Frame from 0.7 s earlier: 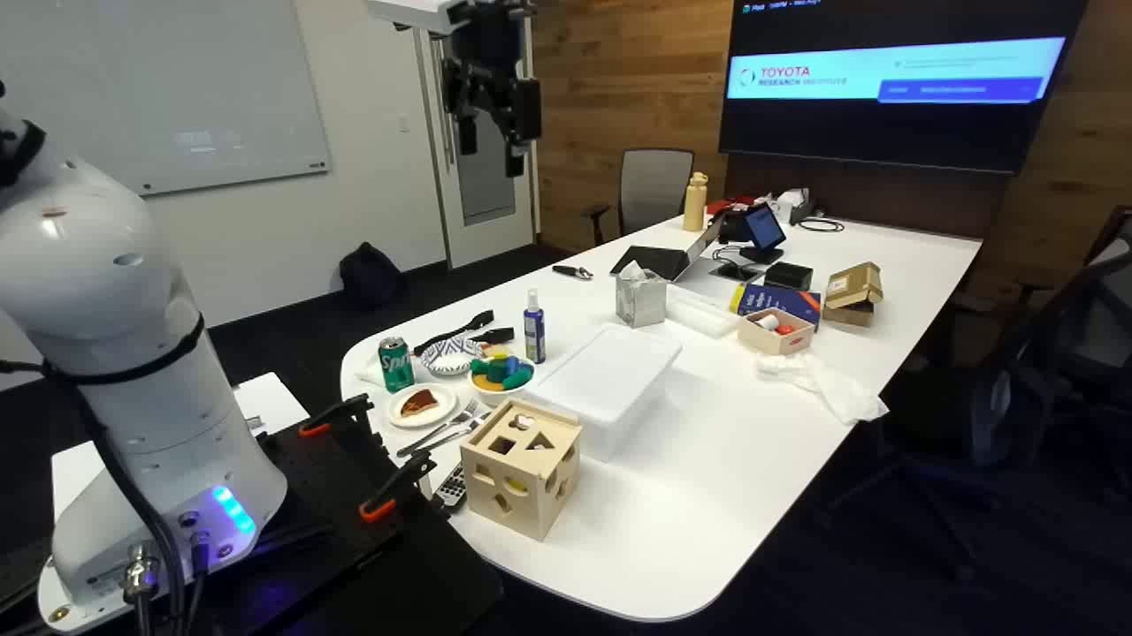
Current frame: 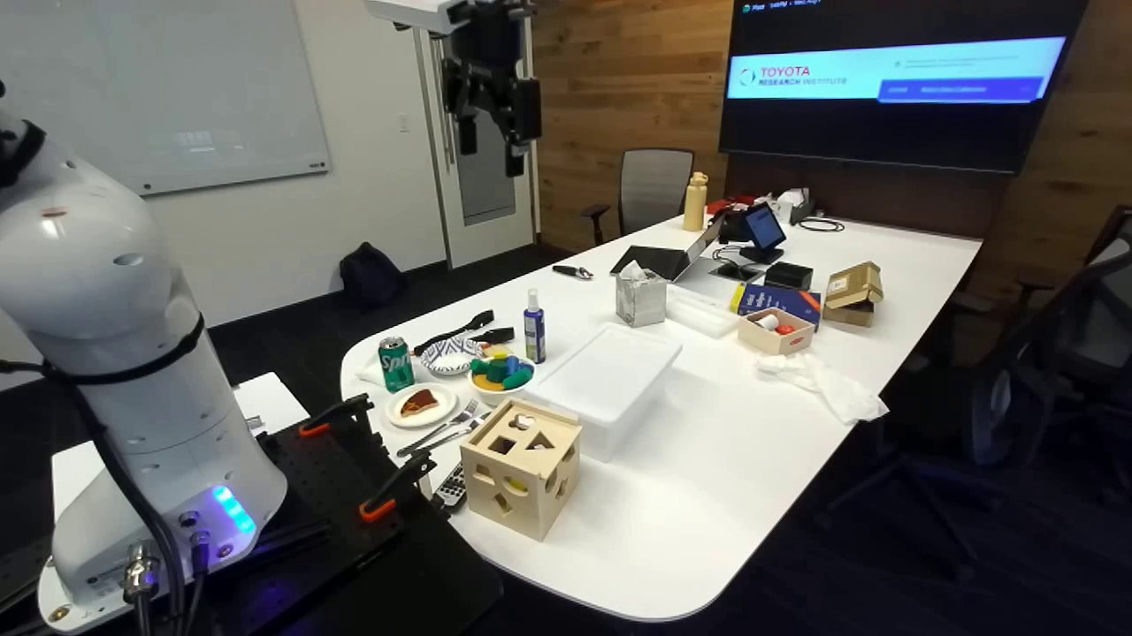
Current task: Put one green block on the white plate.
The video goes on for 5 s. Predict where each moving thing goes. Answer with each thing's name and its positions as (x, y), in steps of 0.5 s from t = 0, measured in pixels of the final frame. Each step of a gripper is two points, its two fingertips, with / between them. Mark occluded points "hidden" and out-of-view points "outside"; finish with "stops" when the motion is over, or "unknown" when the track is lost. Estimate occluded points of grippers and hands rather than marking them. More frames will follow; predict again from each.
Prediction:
gripper: (516, 175)/(473, 155) (516, 175)/(473, 155) (518, 175)/(474, 156) (527, 214)/(491, 207) (527, 284)/(498, 276) (521, 334)/(497, 319) (507, 354)/(484, 338) (502, 366)/(479, 351) (511, 371)/(488, 356) (507, 371)/(497, 364) (507, 368)/(497, 361)

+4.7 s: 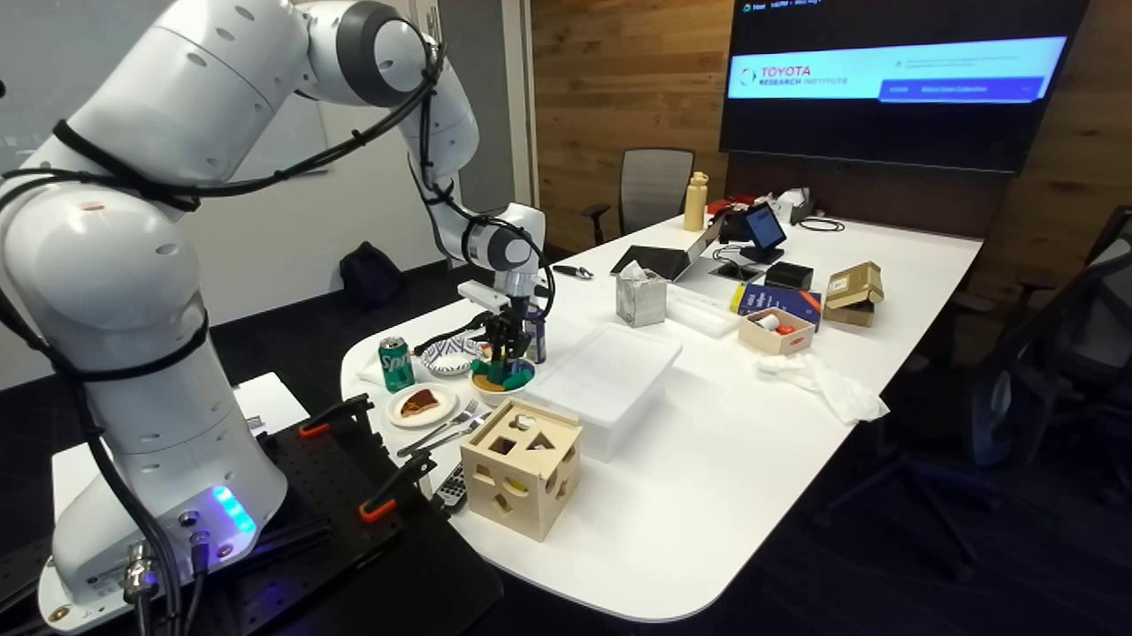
green block: (497, 371) (485, 364) (472, 356) (457, 358) (441, 365) (434, 376) (432, 379) (435, 384) stops
gripper: (507, 371)/(496, 364) (506, 358)/(495, 351) (483, 348)/(474, 342) (468, 351)/(456, 347) (452, 360)/(438, 357) (445, 371)/(430, 369) (443, 374)/(428, 372) (446, 379)/(430, 378) (450, 381)/(434, 379) (456, 380)/(437, 378) (464, 375)/(430, 372)

